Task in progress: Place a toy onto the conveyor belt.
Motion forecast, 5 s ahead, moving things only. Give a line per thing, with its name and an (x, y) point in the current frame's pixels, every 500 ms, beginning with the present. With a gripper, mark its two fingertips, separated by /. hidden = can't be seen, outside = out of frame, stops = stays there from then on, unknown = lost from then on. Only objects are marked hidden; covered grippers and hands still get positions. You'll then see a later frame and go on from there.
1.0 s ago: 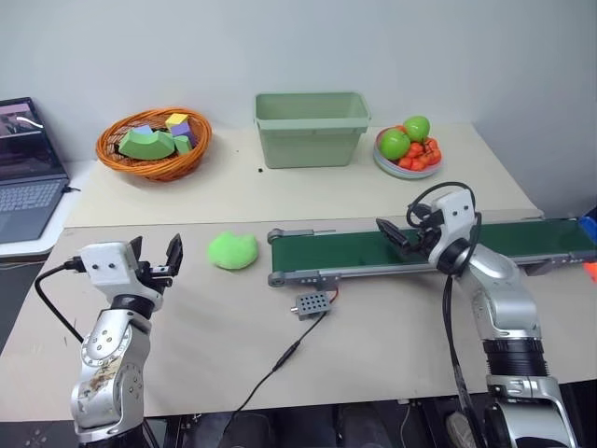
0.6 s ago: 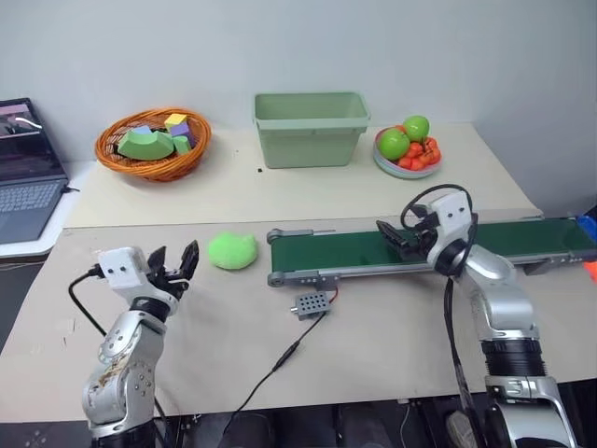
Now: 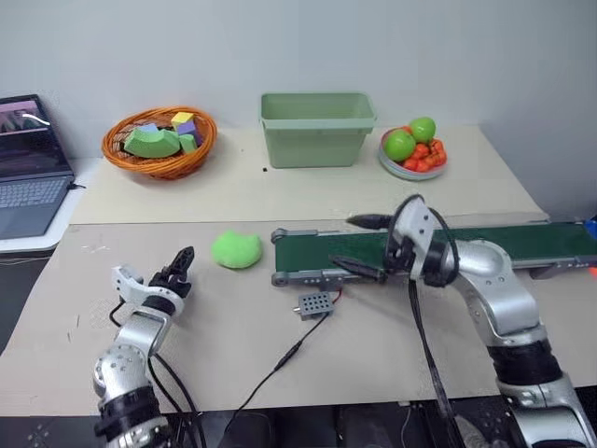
green plush toy: (234, 250) (234, 250) (246, 248) (239, 244) (280, 229) (301, 237) (309, 241) (312, 249) (342, 257) (393, 254) (445, 251)
left gripper: (187, 258)/(192, 246) (218, 251)/(226, 233) (236, 250)/(244, 234) (232, 245)/(238, 235) (279, 219)/(289, 245) (306, 226)/(302, 254) (317, 227)/(308, 259) (309, 232)/(302, 267) (298, 237)/(297, 273) (284, 236)/(290, 273) (270, 234)/(283, 273)
right gripper: (329, 259)/(345, 220) (333, 297)/(344, 256) (335, 298)/(347, 258) (334, 297)/(347, 258) (336, 292)/(349, 256) (336, 289)/(351, 252) (336, 285)/(352, 250) stops

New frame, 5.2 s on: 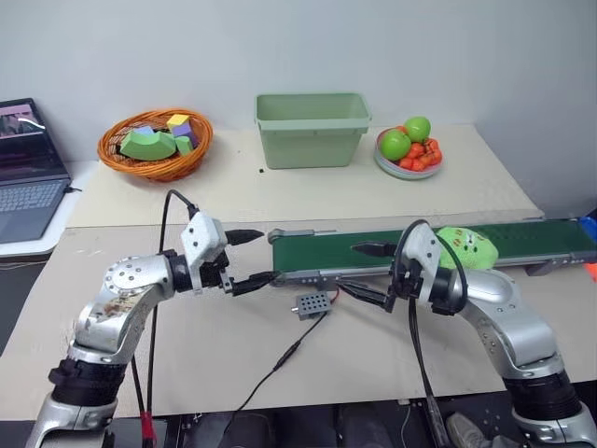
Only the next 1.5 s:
green plush toy: (465, 250) (505, 246) (543, 241) (577, 239)
left gripper: (265, 233)/(281, 273) (256, 230)/(276, 267) (252, 231)/(274, 266) (249, 231)/(272, 265)

